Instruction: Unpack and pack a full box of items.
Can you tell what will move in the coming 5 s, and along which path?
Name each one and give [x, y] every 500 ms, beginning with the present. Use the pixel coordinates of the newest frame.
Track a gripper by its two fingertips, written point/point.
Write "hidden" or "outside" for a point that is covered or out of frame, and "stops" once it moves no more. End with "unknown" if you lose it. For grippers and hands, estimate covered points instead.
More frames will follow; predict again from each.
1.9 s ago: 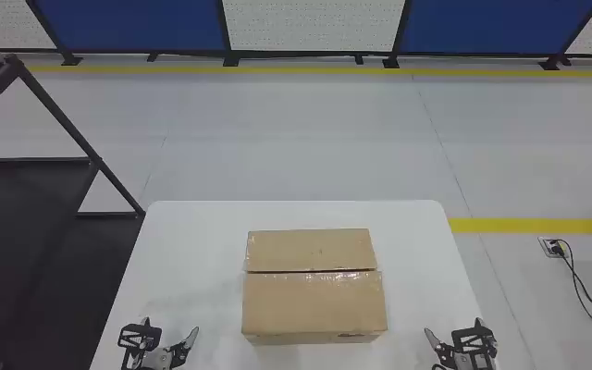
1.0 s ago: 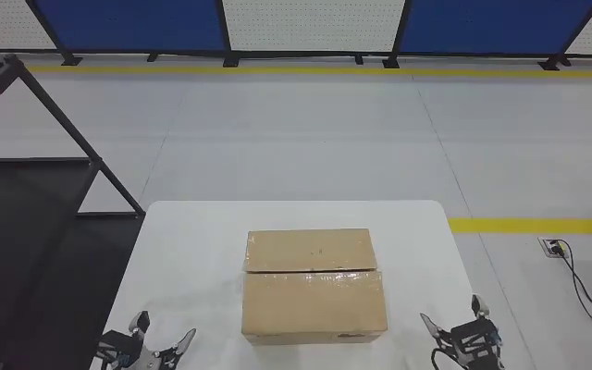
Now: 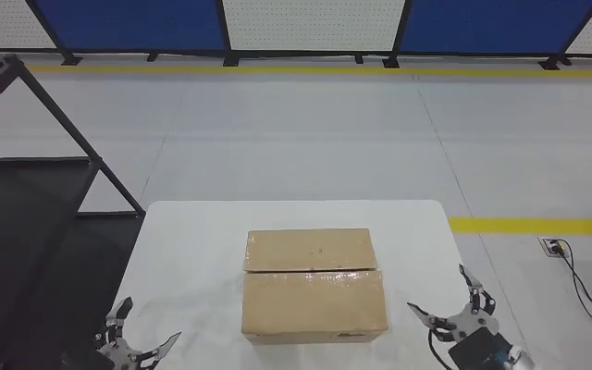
robot's left gripper: [122, 298]/[182, 338] [123, 286]/[180, 333] [131, 294]/[184, 340] [155, 262]/[198, 320] [162, 266]/[201, 327] [171, 270]/[196, 326] [174, 272]/[195, 328] [184, 279]/[198, 327] [182, 280]/[180, 320] [192, 289]/[190, 311] [195, 297]/[182, 307]
robot's right gripper: [405, 309]/[464, 264] [396, 325]/[424, 288] [398, 318]/[418, 284] [395, 320]/[422, 248] [390, 332]/[410, 254] [400, 303]/[395, 242] [424, 287]/[408, 233] [413, 274]/[398, 255] [415, 283]/[410, 274] [409, 293]/[400, 285] [401, 295]/[385, 291]

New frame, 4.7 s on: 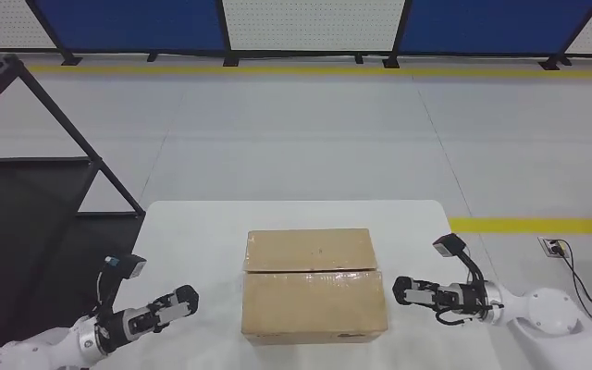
robot's left gripper: [195, 295]/[187, 309] [194, 298]/[180, 309] [194, 299]/[180, 311] [199, 298]/[185, 310] [201, 296]/[188, 307] [205, 294]/[194, 304] [201, 287]/[188, 296] [201, 287]/[189, 297] [196, 287]/[182, 298] [195, 284]/[174, 297] [190, 294]/[152, 312]
robot's right gripper: [408, 295]/[394, 288] [397, 290]/[381, 288] [396, 291]/[368, 293] [394, 360]/[366, 339] outside/[366, 361] outside outside/[374, 364] outside/[365, 358] [426, 311]/[383, 302] [404, 288]/[373, 301] [390, 231]/[372, 274]

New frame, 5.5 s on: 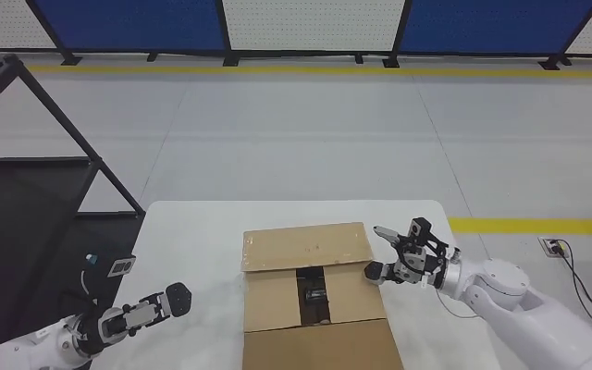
brown cardboard box: [314, 295] [314, 292] [314, 289] [314, 286] [313, 286] [313, 282] [313, 284] [313, 289] stops
robot's right gripper: [377, 224]/[366, 272] [374, 213]/[356, 260] [357, 186]/[342, 232] [357, 161]/[341, 209] [347, 159]/[332, 208] [350, 144]/[341, 193] [345, 150]/[343, 197] [342, 163]/[347, 210] [343, 173]/[351, 218] [347, 176]/[356, 222] [352, 155]/[347, 202]

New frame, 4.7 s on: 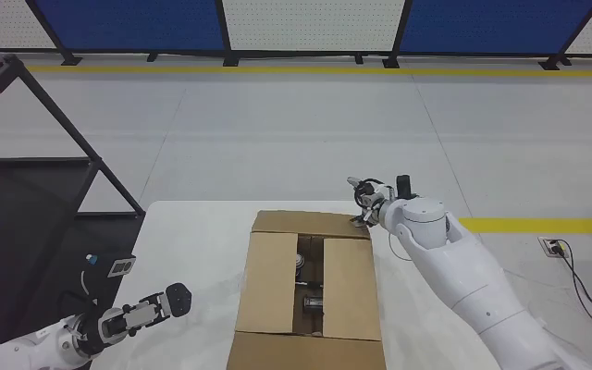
brown cardboard box: [309, 292] [309, 290] [309, 287] [309, 285] [309, 285] [308, 285] [304, 285] [301, 285] stops
robot's left gripper: [190, 293]/[152, 312] [190, 293]/[152, 312] [178, 290]/[140, 309] [157, 290]/[128, 307] [156, 287]/[130, 299] [140, 282]/[114, 286] [135, 285]/[108, 289] [131, 288]/[101, 292] [127, 291]/[96, 295] [141, 291]/[113, 296] [150, 290]/[121, 298]
robot's right gripper: [349, 173]/[356, 219] [348, 161]/[340, 207] [338, 195]/[338, 237] [298, 240]/[315, 267] [288, 254]/[311, 277] [276, 262]/[296, 285] [255, 255]/[268, 277] [205, 258]/[233, 274] [188, 263]/[223, 277] [189, 265]/[222, 279] [206, 250]/[224, 270]

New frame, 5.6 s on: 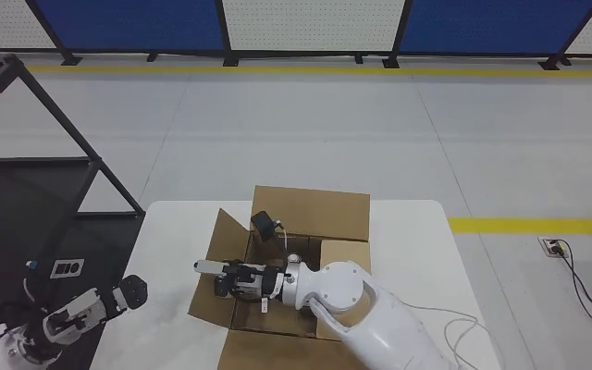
robot's left gripper: [146, 285]/[92, 295] [164, 286]/[104, 290] [173, 284]/[112, 287] [117, 267]/[39, 279] [109, 269]/[26, 281] [108, 269]/[23, 281] [110, 271]/[27, 283] [119, 274]/[40, 284] [120, 273]/[41, 283] [113, 274]/[33, 284] [114, 273]/[34, 283]
robot's right gripper: [197, 262]/[218, 281] [189, 265]/[208, 285] [198, 254]/[216, 280] [189, 262]/[216, 283] [176, 270]/[210, 287] [178, 267]/[213, 286] [178, 262]/[211, 280] [202, 248]/[227, 264] [201, 260]/[224, 276] [173, 272]/[212, 284] [171, 272]/[212, 282]

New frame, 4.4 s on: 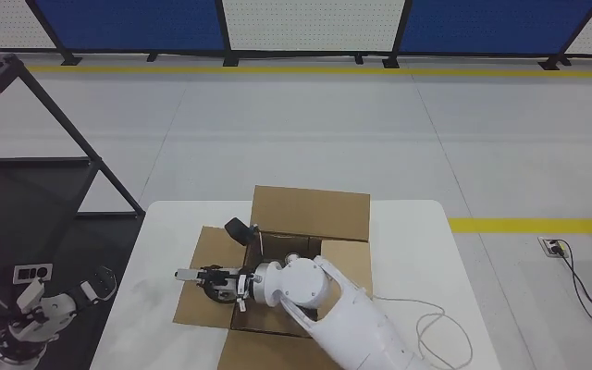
robot's left gripper: [114, 273]/[34, 283] [114, 273]/[34, 283] [114, 273]/[34, 283] [117, 273]/[38, 282] [115, 270]/[34, 285] [169, 263]/[128, 273] [251, 267]/[264, 275] [273, 276]/[300, 287] [290, 281]/[315, 292] [313, 284]/[343, 285] [326, 283]/[353, 285]
robot's right gripper: [175, 271]/[212, 285] [171, 273]/[213, 283] [172, 267]/[212, 278] [180, 252]/[215, 263] [225, 241]/[244, 256] [330, 234]/[322, 243] [426, 253]/[395, 258] [420, 253]/[394, 264] [406, 252]/[384, 266] [429, 248]/[396, 261] [460, 264]/[418, 268]

